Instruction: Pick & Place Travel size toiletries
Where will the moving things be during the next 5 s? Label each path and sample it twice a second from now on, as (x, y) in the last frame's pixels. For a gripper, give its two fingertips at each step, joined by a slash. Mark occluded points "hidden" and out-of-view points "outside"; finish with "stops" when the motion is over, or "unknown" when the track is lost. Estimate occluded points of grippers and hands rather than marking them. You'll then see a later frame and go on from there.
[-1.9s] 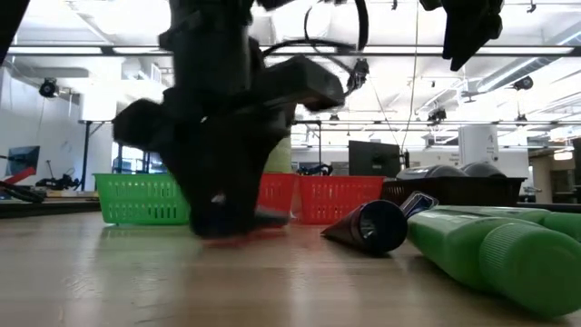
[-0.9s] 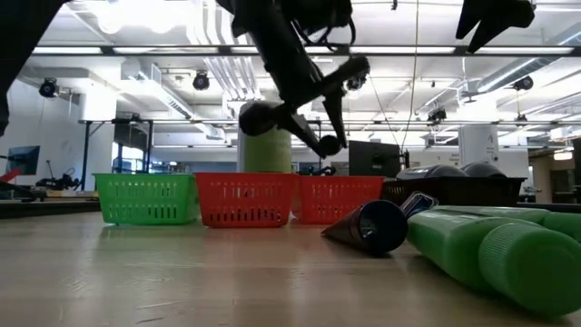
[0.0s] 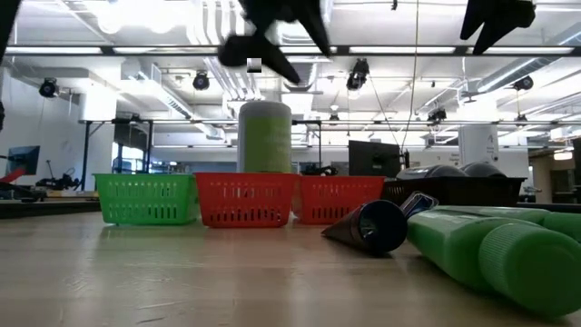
robot's left gripper: (300, 86)/(329, 60) (253, 17)/outside (209, 20)/outside (129, 50)/(140, 39) (58, 38)/(83, 38) (45, 48)/(75, 53) outside/(35, 64) outside/(15, 68) outside/(19, 87) (54, 119)/(83, 119) (57, 123)/(82, 112)
robot's right gripper: (463, 40)/(474, 56) (436, 37)/(448, 53) (398, 55)/(414, 66) (383, 63)/(405, 74) (381, 61)/(407, 74) (380, 61)/(409, 75) (382, 61)/(407, 74) (384, 62)/(405, 73) (385, 63)/(404, 73) (380, 48)/(401, 62) (378, 48)/(402, 64)

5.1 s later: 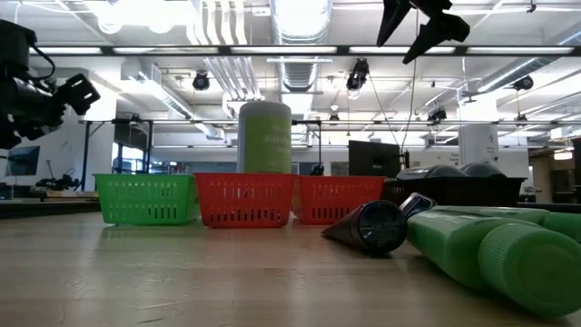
robot's right gripper: (378, 48)/(403, 64) outside/(422, 43) outside/(521, 50) (515, 120)/(563, 137) (474, 72)/(527, 91) (469, 62)/(503, 85) (477, 66)/(497, 92) (461, 78)/(491, 103) (452, 91)/(499, 123) (414, 135)/(458, 160) (415, 189)/(448, 196)

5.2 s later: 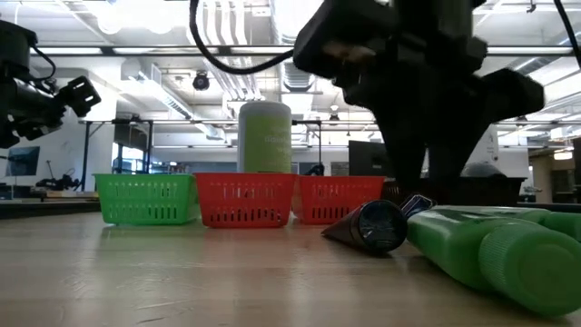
dark toiletry tube: (368, 227) (368, 227) (363, 227) (361, 227) (361, 227) (361, 227) (361, 227) (361, 227) (361, 227) (359, 227) (350, 217)
blue travel toothbrush pack: (434, 213) hidden hidden (381, 100) (280, 130) hidden hidden hidden hidden hidden hidden
robot's right gripper: (405, 194)/(435, 200) (419, 218)/(443, 220) (423, 244)/(441, 244) (387, 135)/(391, 137) (254, 120)/(257, 122) (238, 148)/(249, 156) (279, 109)/(306, 125) (318, 104)/(386, 133) (302, 191)/(401, 206) (308, 229)/(398, 235) (341, 252)/(398, 252)

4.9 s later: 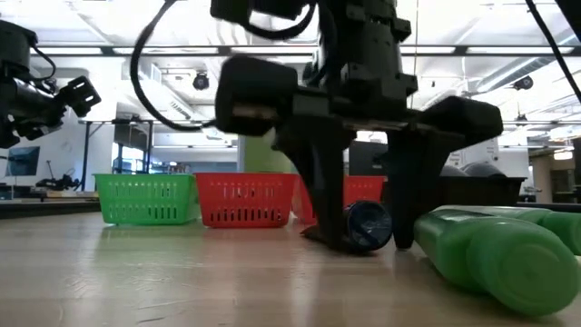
dark toiletry tube: (352, 227) (340, 178) (337, 128) hidden hidden hidden hidden hidden hidden hidden hidden
green travel bottle: (516, 226) (516, 226) (516, 226) (516, 226) (516, 226) (516, 226) (515, 226) (512, 225) (500, 203) (484, 174) (390, 97)
robot's left gripper: (58, 126)/(84, 116) (58, 126)/(84, 116) (58, 127)/(84, 117) (58, 127)/(84, 117) (58, 127)/(84, 117) (58, 127)/(84, 117) (58, 127)/(84, 117) (56, 127)/(83, 117) (70, 118)/(90, 101) (133, 41)/(137, 24) (140, 55)/(146, 29)
robot's right gripper: (333, 248)/(399, 249) (329, 194)/(360, 198) (331, 132)/(350, 135) (325, 147)/(350, 152) (370, 117)/(402, 123) (497, 111)/(560, 119) (501, 208)/(573, 209) (515, 249)/(561, 248) (499, 222)/(536, 225) (498, 195)/(530, 200) (396, 97)/(411, 116)

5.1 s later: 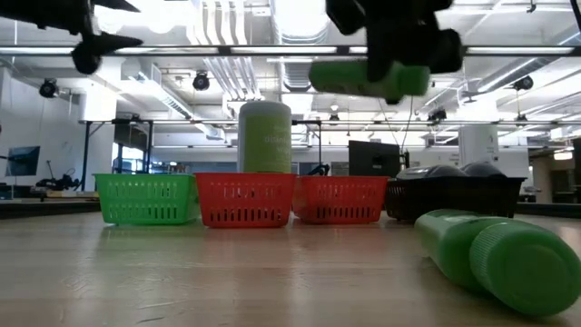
green travel bottle: (368, 79) (338, 40) (317, 13) (315, 2) hidden hidden hidden hidden (294, 28) (177, 81) (168, 130)
robot's left gripper: (147, 56)/(151, 30) (173, 56)/(162, 37) outside outside outside outside outside outside (300, 16)/(295, 22) (179, 69)/(183, 69) (158, 116)/(168, 110)
robot's right gripper: (378, 83)/(393, 103) (336, 28)/(348, 54) (324, 5)/(334, 32) outside/(337, 15) outside outside outside outside outside/(366, 23) outside/(391, 15) (379, 8)/(395, 27)

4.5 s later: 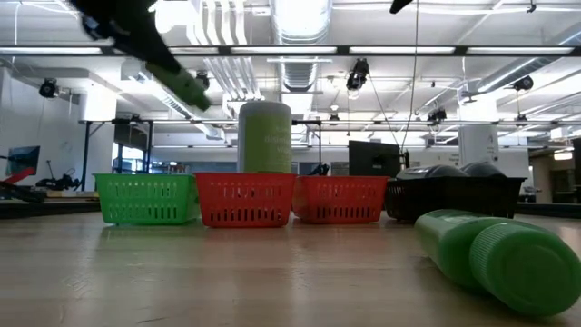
green travel bottle: (177, 81) (168, 130) (160, 179) (154, 208) stops
green travel bottle: (497, 260) (497, 260) (497, 260) (497, 260) (497, 260) (497, 260) (498, 260) (499, 260) (408, 139) (317, 18) (298, 2)
robot's left gripper: (179, 69)/(183, 69) (158, 116)/(168, 110) (150, 146)/(168, 141) (158, 98)/(180, 78) (142, 44)/outside (76, 36)/outside (56, 29)/outside (68, 19)/outside (83, 14)/outside outside outside/(270, 3)
robot's right gripper: outside/(391, 15) (379, 8)/(395, 27) (382, 10)/(394, 26) (397, 12)/(408, 28) (493, 27)/(453, 52) (538, 120)/(441, 137) (557, 221)/(406, 209) (530, 279)/(424, 263) (445, 129)/(395, 137) (352, 20)/(339, 52) outside/(317, 25)

